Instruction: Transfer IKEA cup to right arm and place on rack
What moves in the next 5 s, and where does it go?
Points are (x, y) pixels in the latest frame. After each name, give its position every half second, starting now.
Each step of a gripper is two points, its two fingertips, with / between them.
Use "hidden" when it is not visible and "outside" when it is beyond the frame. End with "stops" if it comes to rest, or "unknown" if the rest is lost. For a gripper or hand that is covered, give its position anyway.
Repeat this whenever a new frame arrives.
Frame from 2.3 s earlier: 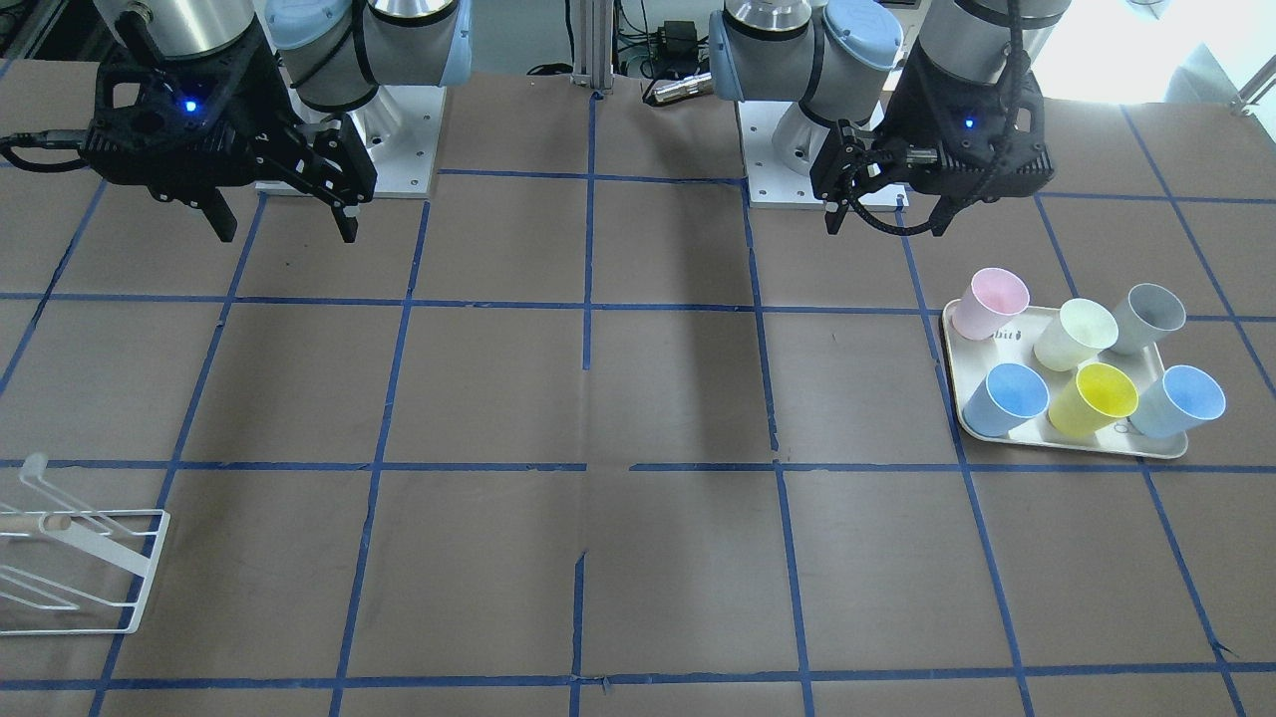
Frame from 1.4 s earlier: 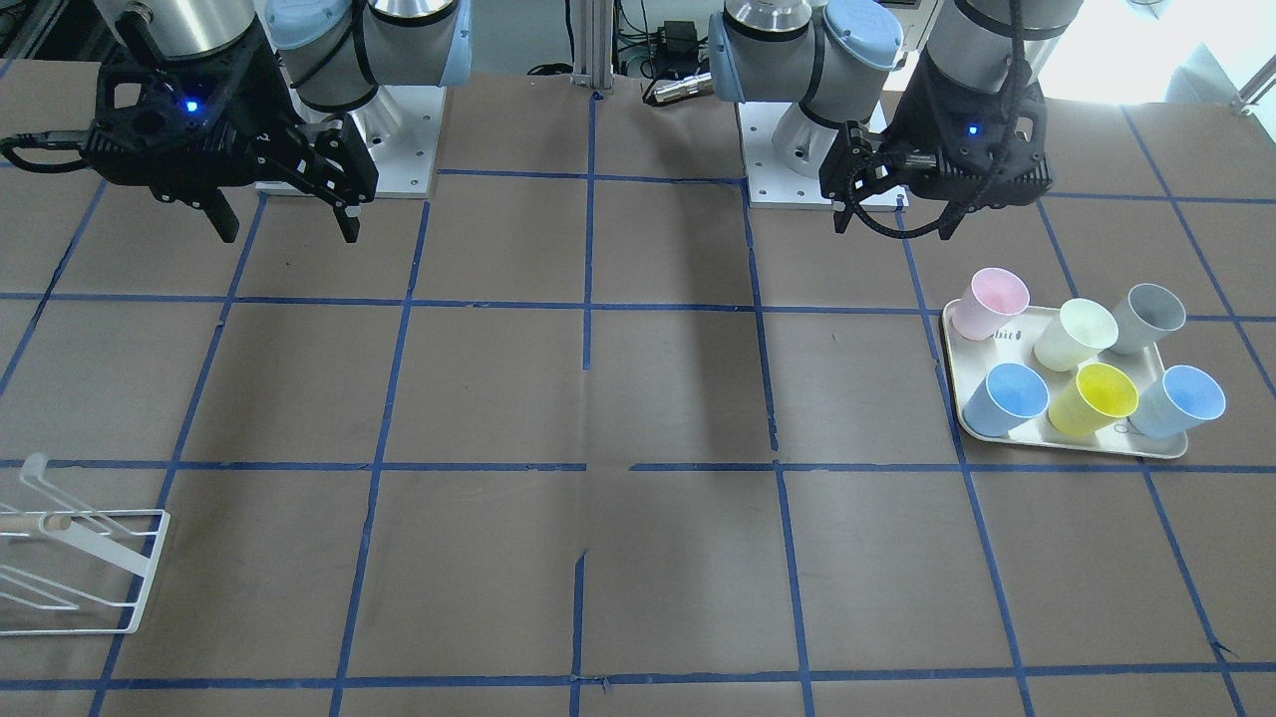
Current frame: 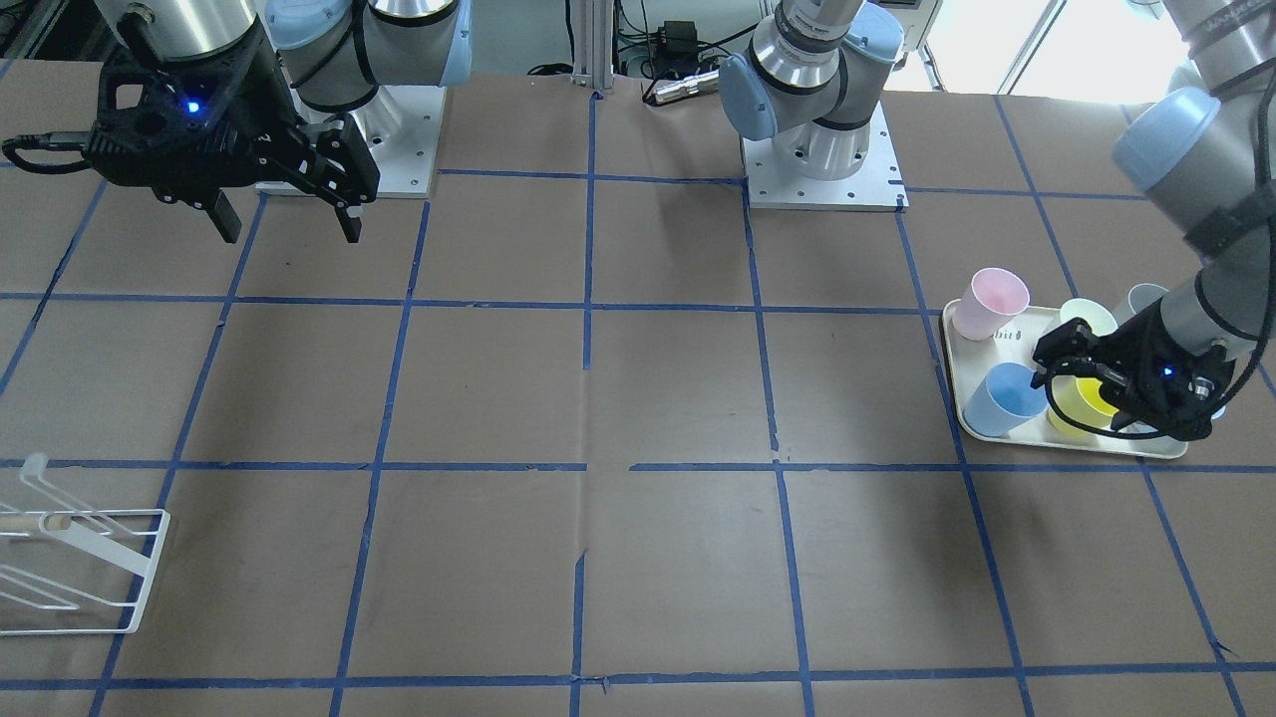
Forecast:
light blue plastic cup: (1005, 398) (1005, 398) (1005, 398) (1003, 398) (991, 366) (930, 323) (776, 261) (621, 198) (504, 151) (464, 137) (424, 123)
robot's left gripper: (1108, 433)/(1035, 394) (1091, 441)/(1025, 403) (1061, 431)/(1008, 396) (1032, 417)/(1023, 411) (1037, 402)/(1035, 401) (970, 346)/(968, 345) (807, 302)/(805, 301) (623, 233)/(622, 231) (514, 183)/(514, 181) (463, 171)/(463, 169) (430, 154)/(430, 152)
robot's right gripper: (350, 232)/(242, 233) (350, 232)/(242, 233) (350, 232)/(242, 233) (350, 232)/(242, 233) (349, 232)/(241, 233) (326, 230)/(219, 232) (284, 215)/(191, 222) (287, 178)/(223, 196) (272, 138)/(244, 163) (255, 100)/(258, 120) (248, 94)/(266, 116)

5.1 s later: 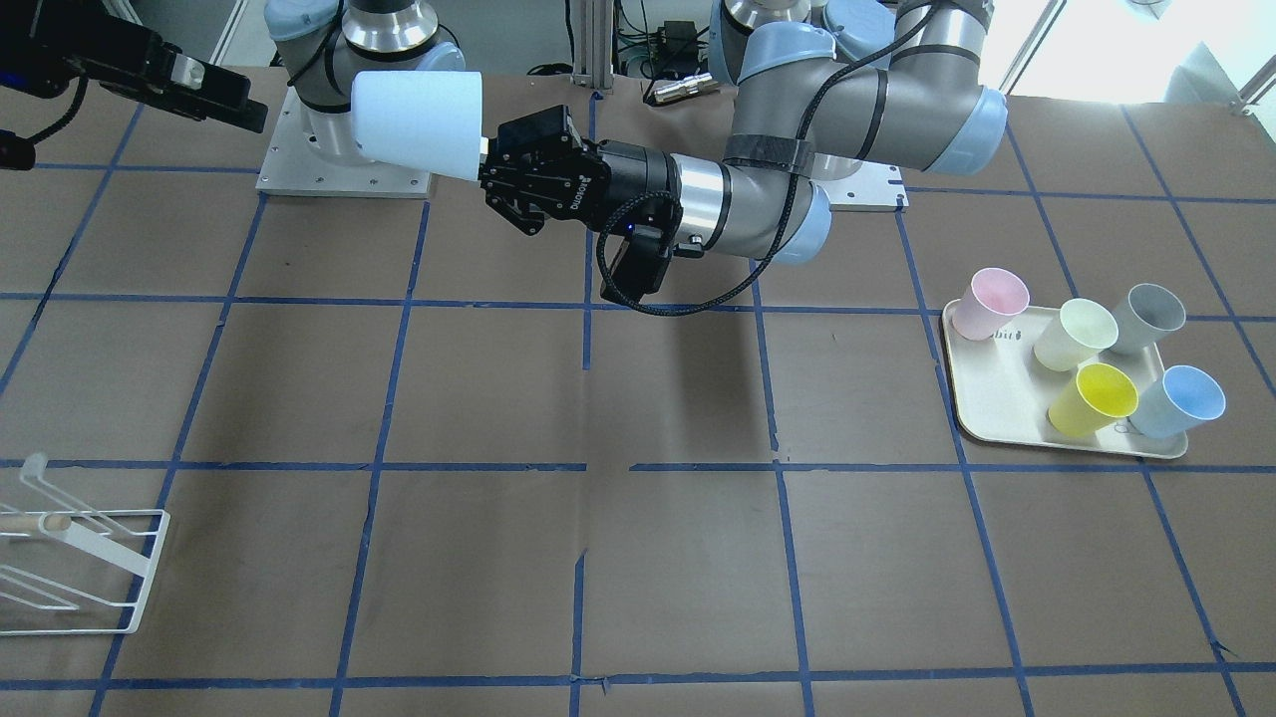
light blue plastic cup: (419, 121) (402, 109) (385, 97) (376, 90) (373, 87) (371, 84) (371, 85) (370, 86) (364, 89) (342, 112) (301, 158)
robot's left gripper: (428, 154)/(428, 152) (408, 143)/(408, 140) (394, 128)/(394, 125) (387, 119)/(387, 117) (385, 116)/(385, 114) (384, 115)/(385, 112) (385, 116)/(385, 114) (384, 120)/(385, 116) (406, 152)/(412, 91) (525, 237)/(524, 175) (620, 314)/(591, 264)
robot's right gripper: (249, 94)/(267, 116) (267, 87)/(284, 111) (308, 86)/(318, 109) (342, 84)/(345, 103) (348, 72)/(351, 92) (348, 62)/(351, 85) (354, 67)/(356, 86) (355, 70)/(358, 87) (347, 73)/(351, 90) (327, 95)/(322, 115) (281, 160)/(251, 173)

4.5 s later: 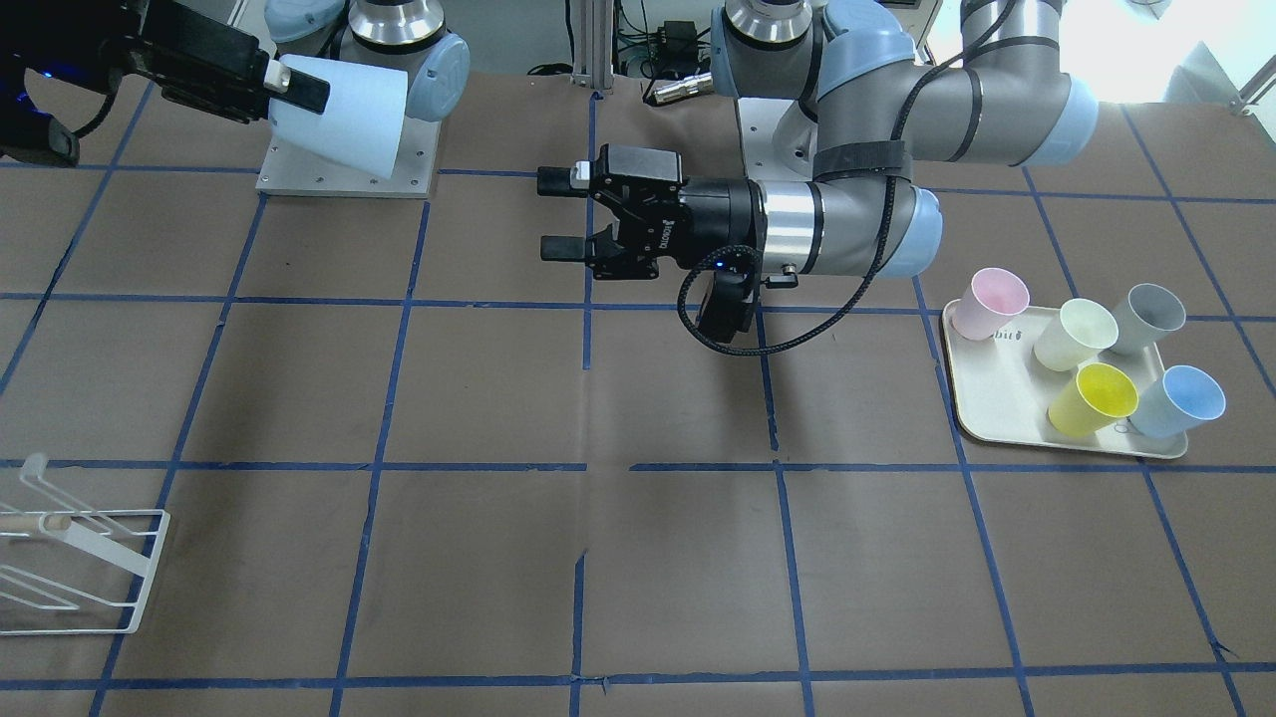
light blue plastic cup: (341, 114) (299, 161) (172, 263) (64, 357) (42, 414) (30, 458) (36, 477) (49, 487) stops
robot's left gripper: (531, 241)/(528, 180) (625, 317)/(593, 269) (777, 394)/(708, 369) (920, 328)/(828, 320) (944, 259)/(847, 257) stops
robot's right gripper: (326, 98)/(319, 118) (278, 164)/(246, 176) (162, 260)/(108, 258) (71, 348)/(4, 338) (32, 418)/outside (37, 446)/outside (49, 472)/outside (57, 488)/outside (76, 453)/outside (197, 377)/(95, 373) (306, 263)/(204, 266)

